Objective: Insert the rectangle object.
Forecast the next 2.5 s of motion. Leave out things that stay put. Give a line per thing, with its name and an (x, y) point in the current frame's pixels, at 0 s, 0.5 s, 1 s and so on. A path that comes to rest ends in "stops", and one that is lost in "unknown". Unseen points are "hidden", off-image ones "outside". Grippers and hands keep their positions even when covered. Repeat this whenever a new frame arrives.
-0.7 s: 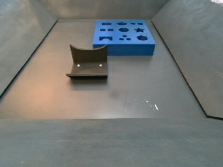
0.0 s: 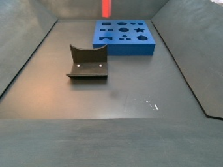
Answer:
red rectangular peg: (106, 5) (107, 7) (108, 8) (108, 10) (107, 10) (106, 10)

